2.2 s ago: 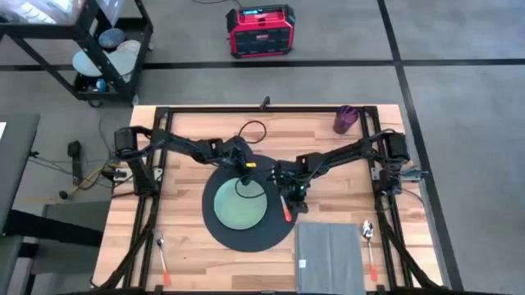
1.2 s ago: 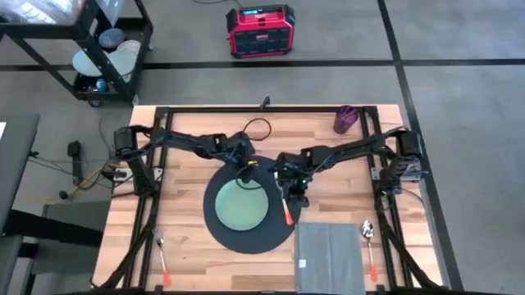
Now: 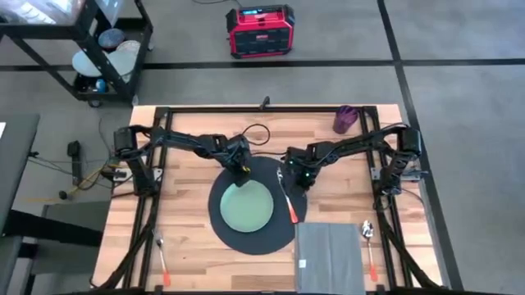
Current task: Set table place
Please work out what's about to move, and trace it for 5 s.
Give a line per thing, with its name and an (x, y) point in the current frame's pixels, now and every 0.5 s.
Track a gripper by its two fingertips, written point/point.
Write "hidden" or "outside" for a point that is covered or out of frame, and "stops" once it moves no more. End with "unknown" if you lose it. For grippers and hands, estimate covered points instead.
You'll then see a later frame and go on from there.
right gripper: (287, 188)/(296, 187) (291, 187)/(300, 185) (293, 185)/(302, 182) (301, 182)/(310, 180) (318, 190)/(327, 190) (348, 212)/(357, 215) (361, 234)/(369, 238) (360, 244)/(370, 247) (359, 247)/(369, 251) (358, 250)/(368, 253) (356, 258)/(367, 262)

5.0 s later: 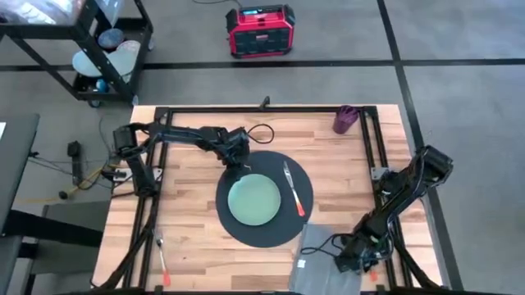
orange-handled spoon: (370, 250) (370, 250) (370, 250) (370, 250) (370, 250) (370, 250) (370, 250) (370, 250) (365, 249) (357, 247) (353, 243)
right gripper: (356, 259)/(367, 263) (358, 258)/(368, 261) (360, 257)/(370, 260) (362, 258)/(373, 260) (364, 258)/(375, 259) (365, 256)/(375, 257) (366, 253)/(374, 254) (368, 250)/(373, 250) (363, 247)/(367, 247) (355, 243)/(359, 243) (350, 238)/(354, 238)

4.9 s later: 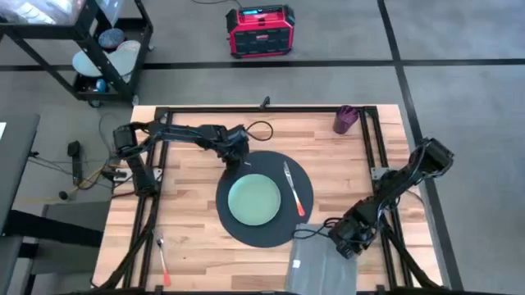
orange-handled spoon: (354, 244) (350, 240) (347, 236) (347, 236) (349, 234) (349, 225) (346, 221) (341, 212) (336, 203) (325, 196) (314, 190)
right gripper: (351, 239)/(355, 239) (347, 234)/(352, 233) (344, 228)/(348, 227) (342, 227)/(346, 226) (342, 224)/(346, 223) (341, 216)/(345, 214) (339, 211)/(343, 209) (335, 203)/(339, 201) (331, 194)/(335, 193) (320, 188)/(324, 187) (309, 183)/(313, 181)

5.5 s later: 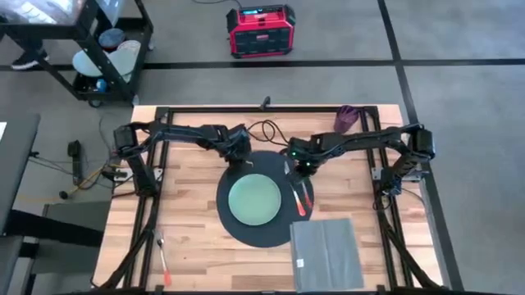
orange-handled spoon: (303, 183) (309, 182) (320, 181) (330, 179) (327, 179) (324, 183) (325, 185) (325, 186) (324, 186) (319, 185) (306, 185)
right gripper: (299, 177)/(303, 175) (305, 176)/(309, 175) (315, 175)/(319, 173) (324, 173)/(328, 171) (321, 174)/(325, 171) (319, 178)/(323, 175) (319, 181)/(323, 179) (320, 182)/(325, 180) (318, 182)/(322, 180) (313, 182)/(317, 179) (301, 181)/(305, 179)

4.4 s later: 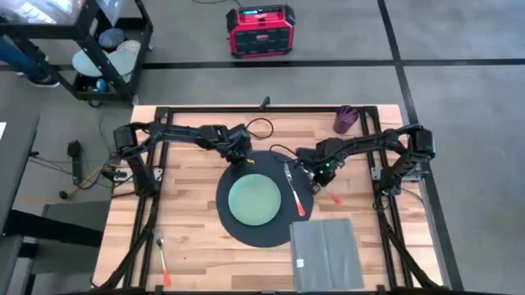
orange-handled spoon: (322, 185) (307, 184) (300, 185) (290, 183) (292, 184) (298, 186) (301, 188) stops
left gripper: (235, 175)/(239, 174) (235, 175)/(239, 174) (234, 175)/(238, 174) (234, 175)/(238, 175) (234, 175)/(238, 175) (234, 175)/(238, 175) (234, 175)/(238, 175) (234, 175)/(238, 175) (234, 175)/(238, 175) (234, 171)/(244, 164) (235, 159)/(261, 138)
right gripper: (316, 182)/(320, 179) (302, 181)/(306, 179) (295, 181)/(300, 179) (286, 179)/(290, 177) (289, 180)/(294, 178) (295, 182)/(300, 180) (299, 183)/(304, 181) (297, 183)/(302, 181) (297, 182)/(304, 180) (309, 183)/(317, 183) (337, 186)/(343, 191)

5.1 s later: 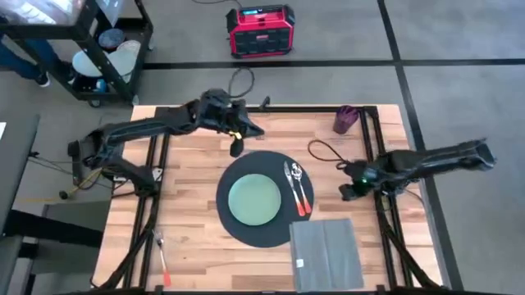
left gripper: (235, 157)/(264, 133) (231, 162)/(262, 139) (230, 162)/(262, 140) (229, 163)/(260, 141) (227, 165)/(258, 144) stops
right gripper: (342, 186)/(349, 193) (350, 211)/(355, 220) (345, 225)/(352, 234) (347, 225)/(355, 234) (347, 228)/(354, 237) (346, 231)/(354, 239) (344, 236)/(352, 244) (346, 236)/(354, 244) (346, 244)/(352, 249) (345, 251)/(350, 254) (345, 248)/(349, 252)

